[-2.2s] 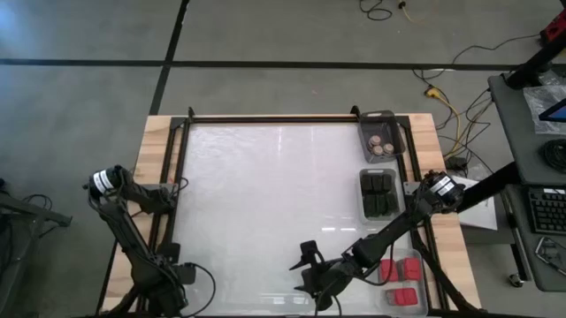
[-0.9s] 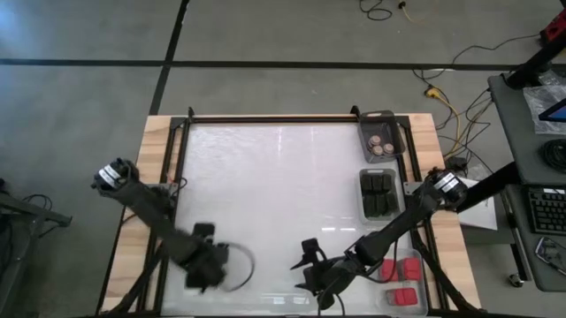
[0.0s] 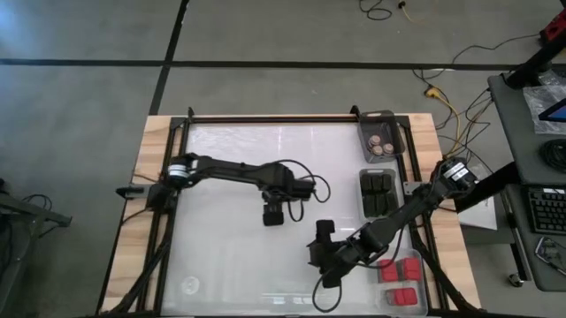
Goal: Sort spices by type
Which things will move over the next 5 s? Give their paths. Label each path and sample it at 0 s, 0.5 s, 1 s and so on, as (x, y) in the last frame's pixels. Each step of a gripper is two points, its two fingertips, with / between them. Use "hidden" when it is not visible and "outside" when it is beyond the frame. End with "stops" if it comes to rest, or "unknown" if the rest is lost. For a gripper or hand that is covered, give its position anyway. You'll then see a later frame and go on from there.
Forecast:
robot's left gripper: (270, 196)/(270, 205) (279, 200)/(280, 210) (281, 200)/(281, 212) (269, 194)/(270, 208) (260, 195)/(261, 209) (247, 197)/(248, 210) (247, 199)/(249, 211) (248, 202)/(249, 214) (242, 192)/(244, 205) (231, 176)/(234, 189) (226, 167)/(231, 181)
robot's right gripper: (309, 262)/(307, 248) (318, 263)/(317, 250) (317, 262)/(317, 248) (308, 249)/(307, 235) (285, 223)/(282, 201) (282, 209)/(278, 189) (285, 212)/(278, 194) (285, 214)/(279, 199) (285, 212)/(282, 203) (311, 186)/(309, 177) (363, 138)/(367, 130)

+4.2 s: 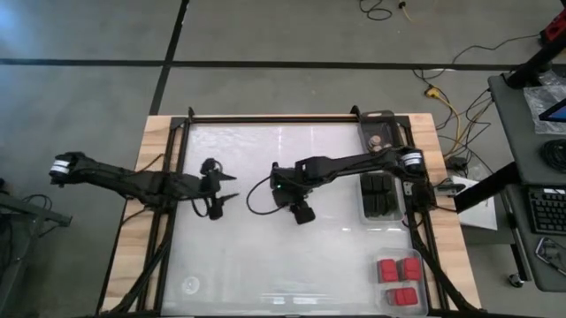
robot's left gripper: (238, 181)/(240, 195) (228, 170)/(232, 184) (226, 167)/(231, 180) stops
robot's right gripper: (289, 210)/(285, 202) (336, 160)/(336, 151) (373, 132)/(378, 126) (380, 131)/(387, 126) (379, 137)/(384, 130) (378, 137)/(382, 130) (379, 138)/(384, 132) stops

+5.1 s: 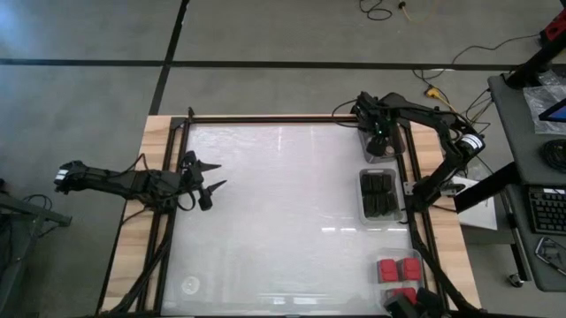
robot's left gripper: (222, 167)/(227, 180) (222, 167)/(226, 180) (225, 174)/(228, 187) (227, 178)/(229, 192) (226, 176)/(229, 190) (226, 175)/(229, 188) (226, 175)/(229, 188) (226, 175)/(229, 188) (226, 175)/(229, 188) (227, 175)/(229, 188) (231, 176)/(233, 189)
robot's right gripper: (380, 142)/(384, 134) (381, 135)/(385, 126) (371, 132)/(379, 128) (372, 137)/(380, 134) (370, 132)/(378, 129) (368, 141)/(376, 137) (370, 142)/(379, 136) (370, 144)/(380, 138) (371, 142)/(382, 135) (332, 136)/(340, 127) (299, 180)/(301, 171)

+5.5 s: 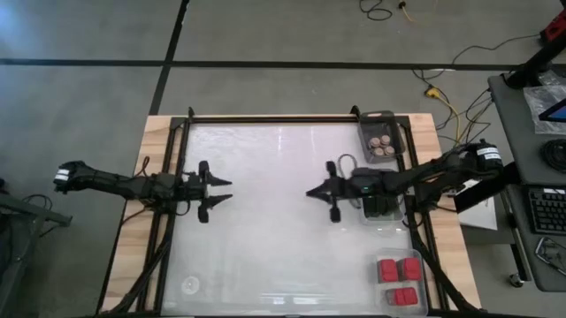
robot's left gripper: (232, 183)/(233, 194) (233, 189)/(233, 189) (233, 183)/(233, 183) (232, 181)/(232, 181) (224, 179)/(224, 179) stops
robot's right gripper: (304, 194)/(304, 194) (331, 188)/(331, 188) (345, 184)/(345, 184) (358, 182)/(358, 182) (357, 193)/(357, 193) stops

